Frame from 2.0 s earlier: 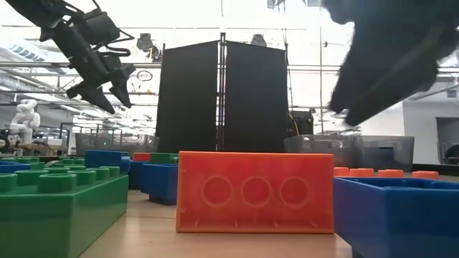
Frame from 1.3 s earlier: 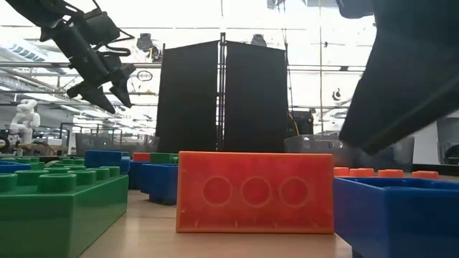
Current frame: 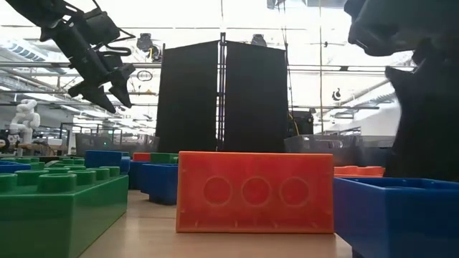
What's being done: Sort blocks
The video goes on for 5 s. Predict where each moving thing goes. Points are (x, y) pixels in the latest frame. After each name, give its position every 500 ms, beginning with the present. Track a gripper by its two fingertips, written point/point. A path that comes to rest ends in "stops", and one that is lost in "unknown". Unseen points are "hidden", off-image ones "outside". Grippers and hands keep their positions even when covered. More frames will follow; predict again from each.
orange brick: (374, 187) (339, 158) (305, 128) (293, 122) (287, 121) (281, 120) (298, 123) (316, 142) (323, 154) stops
robot's right gripper: (424, 228)/(438, 222) (415, 163)/(423, 160) (318, 133)/(325, 129) (285, 119)/(292, 120) (278, 121)/(285, 121) (277, 125)/(283, 126) (295, 126)/(301, 127) (306, 142)/(313, 143) (310, 149)/(317, 150) (303, 144)/(319, 149) (269, 47)/(272, 60)

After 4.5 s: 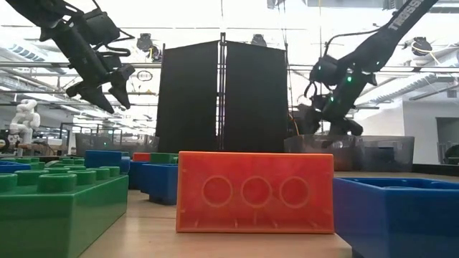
orange brick: (255, 192) (255, 192) (255, 192) (255, 192) (255, 192) (258, 200) (261, 202) (264, 176) (269, 89) (274, 70) (288, 97)
blue brick: (403, 219) (403, 219) (403, 219) (403, 219) (403, 219) (438, 219) (458, 219) stops
robot's right gripper: (303, 144)/(319, 149) (269, 47)/(272, 60) (265, 53)/(256, 77) (225, 45)/(218, 84) (265, 93)/(251, 126) (275, 190)/(255, 195) (274, 202)/(258, 199) (295, 193)/(285, 191) (274, 77)/(273, 83) (277, 71)/(280, 73) (287, 99)/(291, 99)

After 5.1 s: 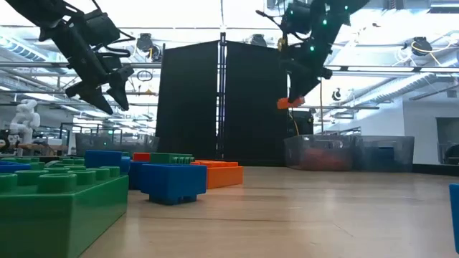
orange brick: (290, 102) (298, 120) (304, 136) (316, 150) stops
blue brick: (458, 219) (458, 219) (458, 219) (458, 219) (458, 219) (458, 219) (458, 219) (458, 219) (453, 218) (446, 216) (439, 208)
robot's right gripper: (290, 102)/(295, 102) (298, 115)/(304, 116) (297, 143)/(303, 144) (292, 150)/(307, 151) (278, 87)/(286, 96) outside/(274, 11) outside/(339, 45) outside/(446, 137) outside outside outside

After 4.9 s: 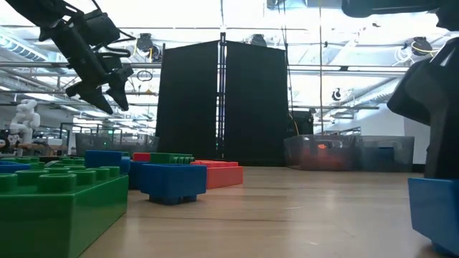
blue brick: (444, 216) (407, 157) (317, 81) (292, 60) (328, 91) (345, 128) (346, 137) hidden hidden hidden hidden
robot's right gripper: outside (435, 189)/(411, 181) (302, 82)/(300, 83) (285, 61)/(289, 61) (322, 100)/(328, 100) (345, 135)/(352, 135) (340, 142)/(348, 142) (328, 135)/(339, 137) (274, 48)/(271, 58) (227, 70)/(221, 76) (222, 98)/(209, 104)

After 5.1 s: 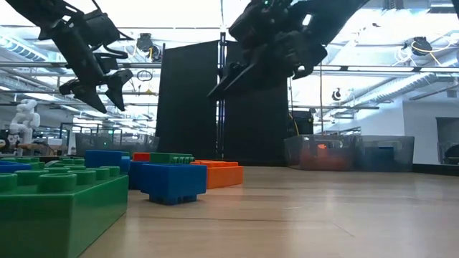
orange brick: (216, 174) (216, 174) (216, 174) (220, 175) (224, 175) (229, 170) (239, 136) (251, 101) (277, 116) (305, 130) (319, 141)
robot's right gripper: (223, 95)/(208, 101) (242, 104)/(207, 107) (226, 146)/(195, 143) (228, 160)/(199, 155) (231, 191)/(205, 184) (220, 188)/(210, 186) (235, 128)/(228, 131) (242, 96)/(242, 98) (274, 120)/(276, 121) (301, 132)/(303, 133) (321, 153)/(322, 154)

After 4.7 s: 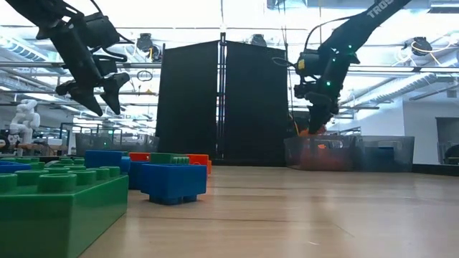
orange brick: (313, 133) (322, 147) (330, 154) (332, 156) stops
orange brick: (196, 166) (196, 166) (196, 166) (196, 166) (196, 166) (196, 166) (196, 166) (196, 166) (190, 144) (183, 116) (176, 94)
robot's left gripper: (102, 114)/(118, 113) (102, 114)/(119, 113) (102, 114)/(118, 113) (102, 114)/(118, 113) (102, 114)/(119, 113) (102, 114)/(119, 113) (99, 118)/(116, 118) (98, 124)/(115, 123) stops
robot's right gripper: (310, 136)/(312, 136) (320, 156)/(322, 156) (322, 154)/(325, 155) (276, 72)/(274, 84) (231, 51)/(220, 58) (208, 105)/(194, 106) (199, 122)/(184, 121) (196, 145)/(180, 142) (199, 179)/(184, 175) (191, 170)/(185, 169) (187, 88)/(185, 90)

